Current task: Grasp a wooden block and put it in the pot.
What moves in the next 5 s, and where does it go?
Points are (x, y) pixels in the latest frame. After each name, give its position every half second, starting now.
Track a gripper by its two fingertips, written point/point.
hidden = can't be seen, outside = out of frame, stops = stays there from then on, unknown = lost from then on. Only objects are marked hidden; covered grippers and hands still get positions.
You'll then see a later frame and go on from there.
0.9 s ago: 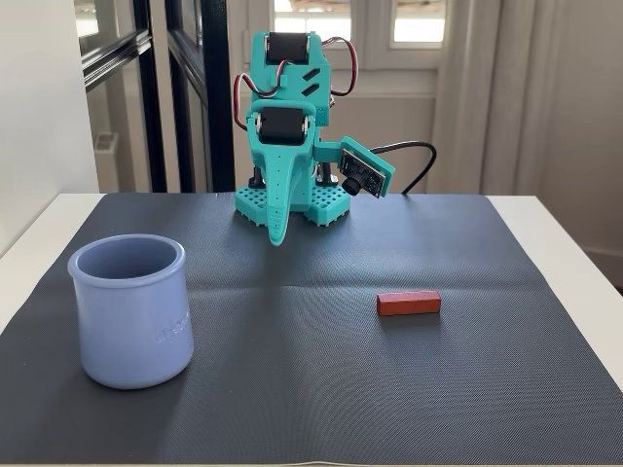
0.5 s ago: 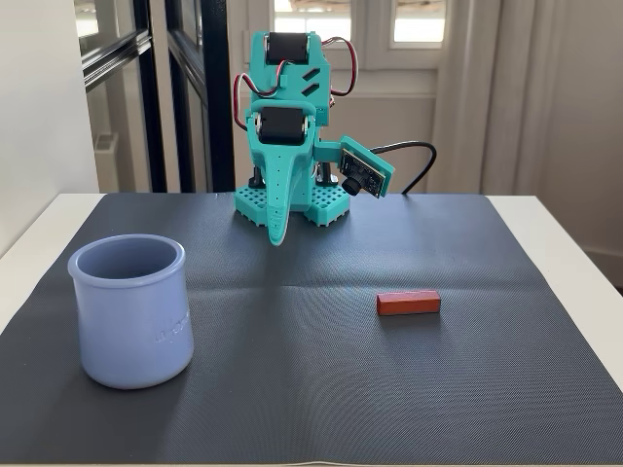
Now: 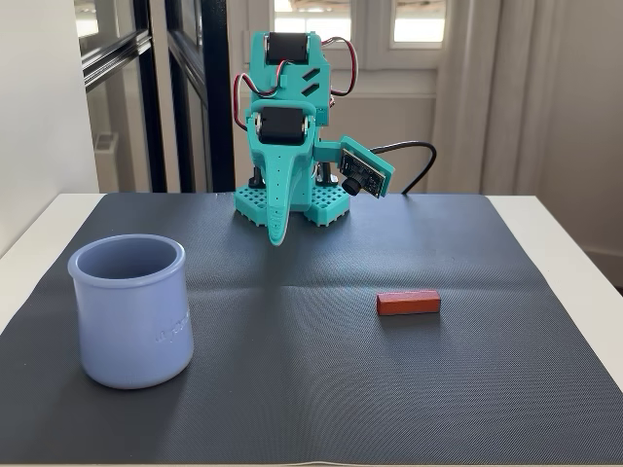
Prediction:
red wooden block: (409, 303) (409, 303) (409, 303) (409, 303) (409, 303) (409, 303) (408, 302) (407, 298) (407, 295) (389, 279) (307, 232)
gripper: (275, 242)/(275, 242) (287, 242)/(287, 242) (354, 236)/(357, 237) (401, 268)/(402, 273) (419, 267)/(419, 281) (428, 295)/(428, 312) (408, 292)/(406, 310) (411, 291)/(410, 303) (419, 298)/(417, 308) (426, 289)/(426, 293) (377, 224)/(371, 224)

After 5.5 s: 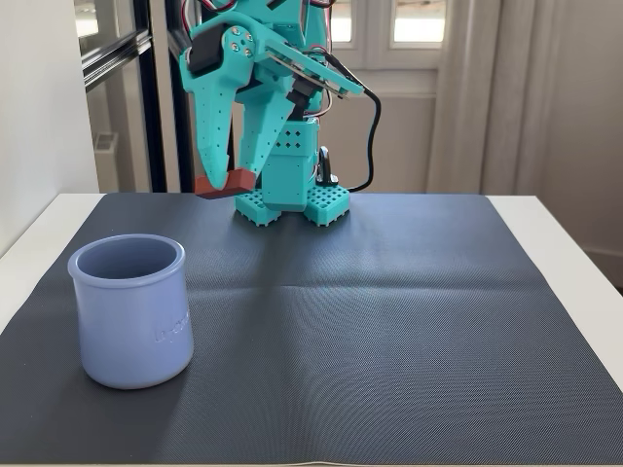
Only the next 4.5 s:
red wooden block: (225, 184) (171, 197) (146, 205) (130, 230) hidden hidden hidden hidden hidden hidden
gripper: (236, 196)/(225, 192) (166, 213)/(153, 209) (154, 215)/(141, 211) (145, 239)/(131, 235) (138, 237)/(121, 234) (190, 140)/(190, 140) (274, 189)/(274, 189) (283, 243)/(283, 242) stops

